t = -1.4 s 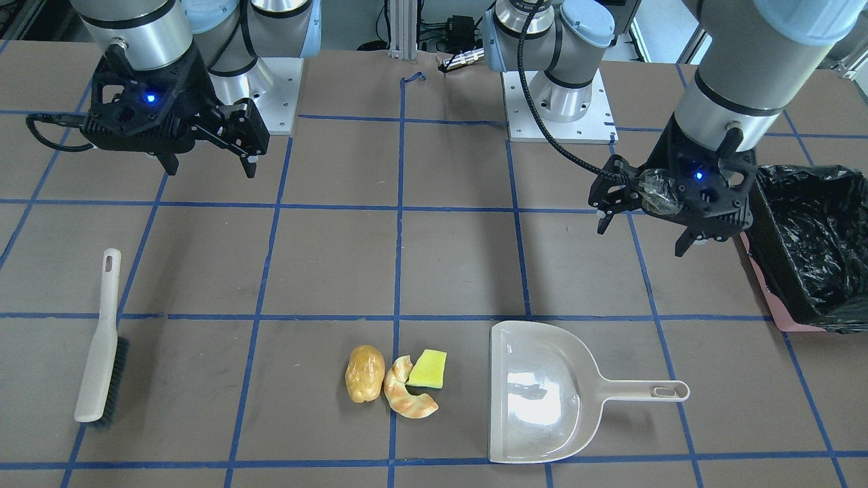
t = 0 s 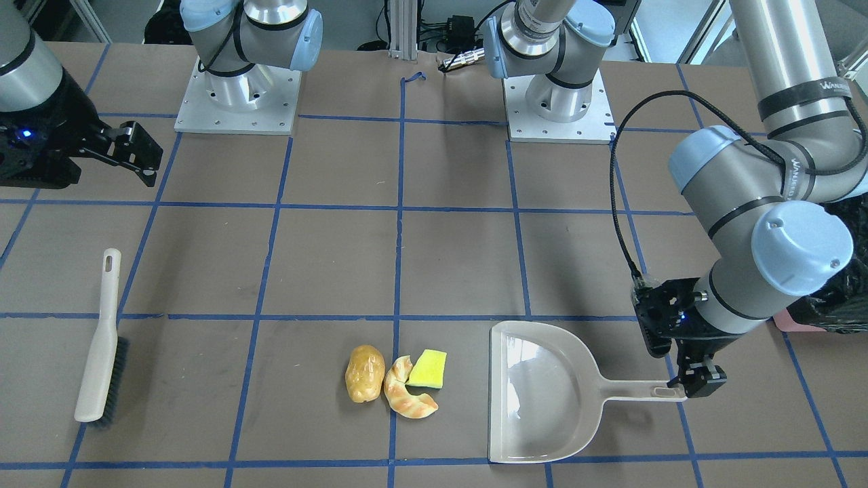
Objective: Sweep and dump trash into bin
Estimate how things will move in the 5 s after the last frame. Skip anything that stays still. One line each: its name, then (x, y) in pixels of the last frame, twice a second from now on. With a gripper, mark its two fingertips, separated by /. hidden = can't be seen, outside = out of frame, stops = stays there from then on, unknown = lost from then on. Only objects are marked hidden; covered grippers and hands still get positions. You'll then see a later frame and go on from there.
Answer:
white hand brush: (102, 350) (102, 350) (102, 350) (102, 350) (102, 350) (102, 350) (101, 350) (100, 350) (99, 350) (101, 353) (128, 356)
robot's left gripper: (668, 383)/(649, 327) (670, 406)/(653, 350) (659, 416)/(644, 361) (652, 416)/(638, 363) (645, 404)/(637, 377) (646, 401)/(640, 381) (640, 399)/(634, 379) (631, 398)/(625, 379) (628, 396)/(623, 376) stops
robot's right gripper: (152, 183)/(81, 180) (112, 232)/(46, 236) (117, 270)/(60, 280) (135, 276)/(82, 285) (131, 271)/(80, 276) (132, 275)/(81, 276) (132, 276)/(87, 277) (128, 277)/(95, 278) (125, 280)/(108, 280) (123, 281)/(107, 281) (138, 283)/(121, 284)

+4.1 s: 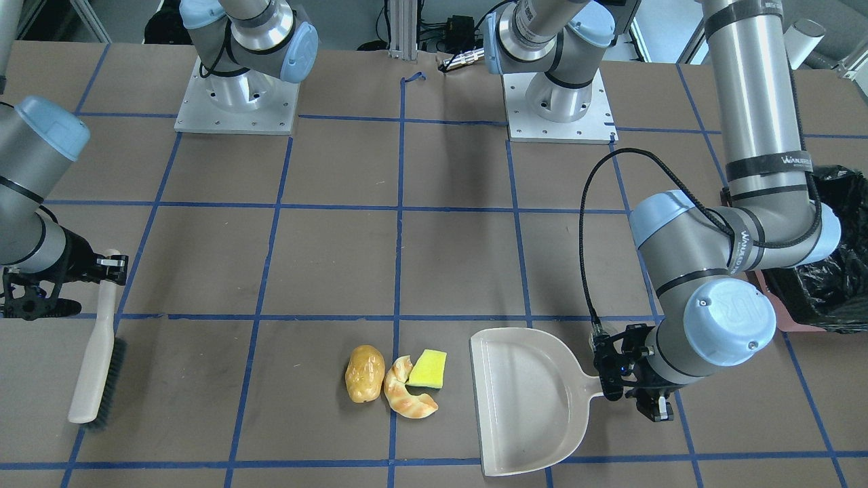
white hand brush: (99, 350) (102, 355) (152, 356) (232, 354) (305, 351) (336, 345) (361, 355) (389, 366) (435, 384) (475, 398) (483, 398)
golden oval bread roll: (365, 374) (365, 374) (365, 374) (365, 374) (365, 374) (365, 374) (391, 381) (418, 387) (465, 382) (507, 376) (514, 370)
curved croissant: (406, 392) (406, 392) (406, 392) (406, 392) (406, 392) (406, 392) (428, 401) (451, 410) (481, 418) (507, 424) (515, 425)
yellow and green sponge: (427, 369) (427, 369) (427, 369) (427, 369) (427, 369) (428, 369) (453, 374) (479, 381) (515, 395) (545, 406) (547, 403)
robot's right gripper: (125, 280)/(109, 280) (123, 282)/(107, 282) (157, 283)/(141, 284) (264, 282)/(248, 280) (333, 272)/(318, 270) (361, 266)/(347, 263) (377, 273)/(363, 270) (413, 290)/(398, 288) (458, 309)/(443, 307) (494, 319)/(480, 317) (510, 317)/(496, 315)

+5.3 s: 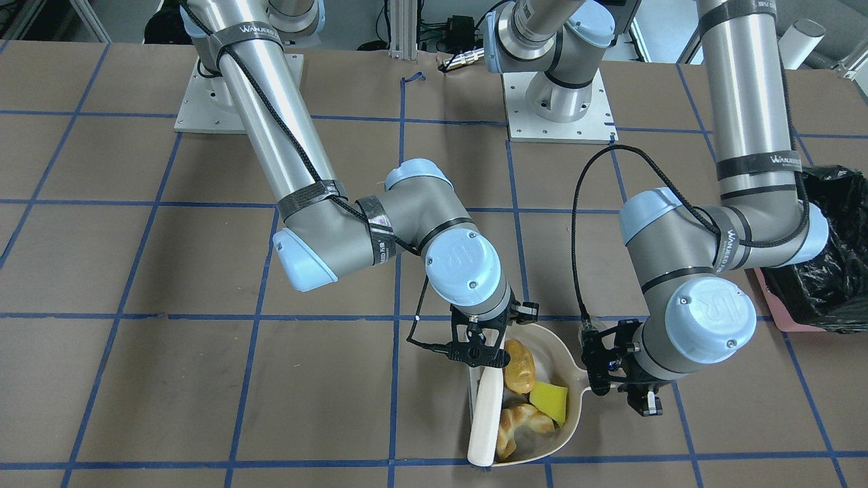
white hand brush: (487, 397) (436, 401) (367, 393) (264, 364) (181, 352) (136, 357) (99, 361) (97, 357) (95, 353) stops
white dustpan: (534, 392) (529, 392) (540, 389) (587, 376) (667, 340) (774, 277) (860, 226) (861, 229) (862, 231) (860, 232) (853, 228)
golden oval bread roll: (518, 367) (512, 367) (521, 363) (572, 348) (655, 312) (767, 250) (859, 204) (860, 219) (861, 234) (845, 236) (806, 220)
curved croissant: (519, 426) (514, 426) (525, 425) (576, 414) (654, 378) (766, 312) (856, 259) hidden hidden hidden hidden
yellow and green sponge: (548, 401) (543, 401) (554, 399) (605, 388) (670, 363) hidden hidden hidden hidden hidden hidden
robot's left gripper: (621, 388)/(617, 368) (612, 386)/(608, 366) (622, 389)/(617, 369) (685, 375)/(679, 354) (807, 337)/(801, 317) outside outside outside outside outside outside
robot's right gripper: (508, 316)/(494, 314) (472, 317)/(457, 315) (394, 305)/(378, 304) (279, 278)/(263, 278) (174, 276)/(158, 276) (135, 289)/(119, 289) (123, 289)/(108, 290) (122, 285)/(107, 286) (120, 282)/(105, 282) stops

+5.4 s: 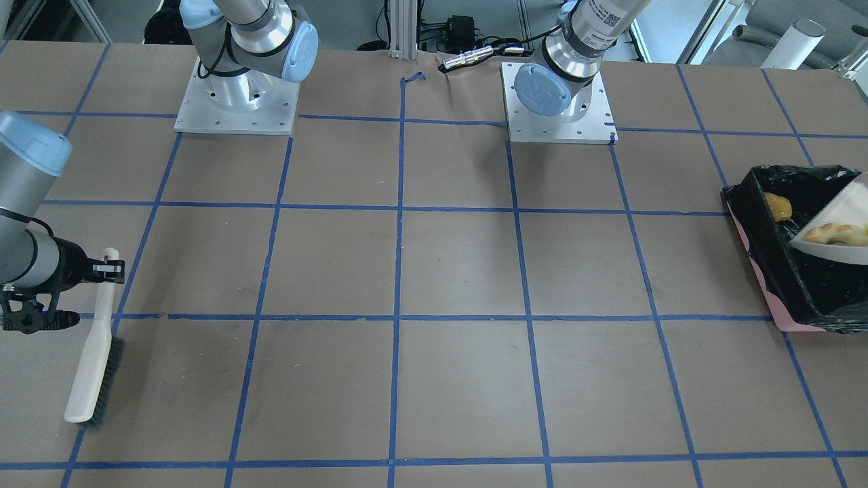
white dustpan: (848, 225) (851, 220) (853, 216) (854, 213) (853, 208) (847, 199) (831, 197) (786, 219) (708, 269) (645, 318) (602, 363)
curved croissant: (837, 235) (849, 222) (824, 223) (795, 225) (788, 216) (787, 214) (787, 214) hidden hidden (787, 214) hidden
yellow and green sponge: hidden hidden hidden (816, 210) (801, 208) (799, 207) (799, 207) hidden hidden (799, 207) hidden
robot's left gripper: outside outside outside outside outside outside outside outside (844, 294)/(835, 276) (742, 349)/(736, 328) (692, 390)/(686, 368)
robot's right gripper: (123, 278)/(108, 279) (132, 279)/(93, 280) (130, 277)/(76, 277) (96, 238)/(33, 237) (12, 193)/outside (18, 178)/outside (123, 192)/(46, 185) (151, 191)/(72, 183) (157, 210)/(79, 202) (170, 212)/(94, 206) (185, 220)/(111, 214)

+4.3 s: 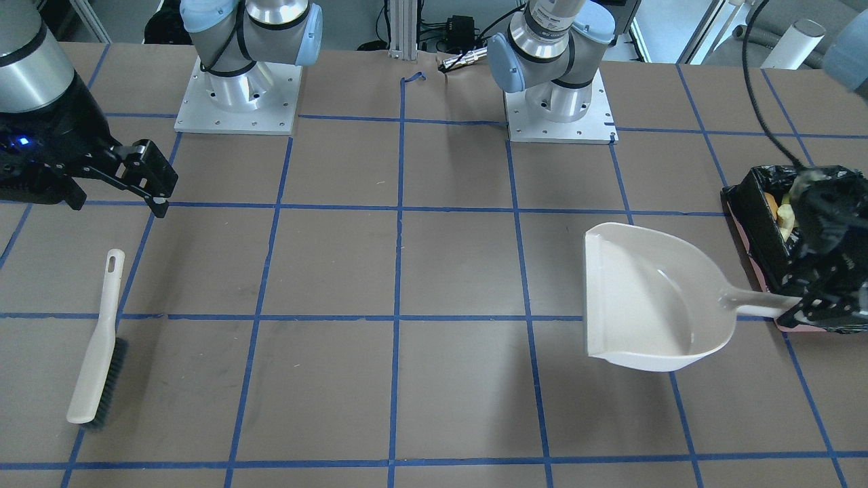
white dustpan: (663, 298) (620, 344) (577, 389) (565, 396) (561, 394) stops
robot's left gripper: (771, 330)/(764, 310) (718, 374)/(712, 352) (667, 397)/(662, 376) (658, 396)/(652, 375) (648, 394)/(644, 373) (646, 418)/(629, 358) (579, 377)/(551, 312) (594, 269)/(541, 216) (614, 188)/(545, 161) (648, 183)/(575, 170) (649, 178)/(576, 168)
robot's right gripper: (164, 212)/(87, 204) (180, 219)/(106, 213) (193, 217)/(119, 213) (204, 216)/(131, 213) (204, 215)/(132, 213) (203, 207)/(130, 204) (208, 198)/(137, 196) (210, 192)/(139, 190) (215, 190)/(144, 189) (211, 194)/(139, 193) (206, 201)/(132, 200)

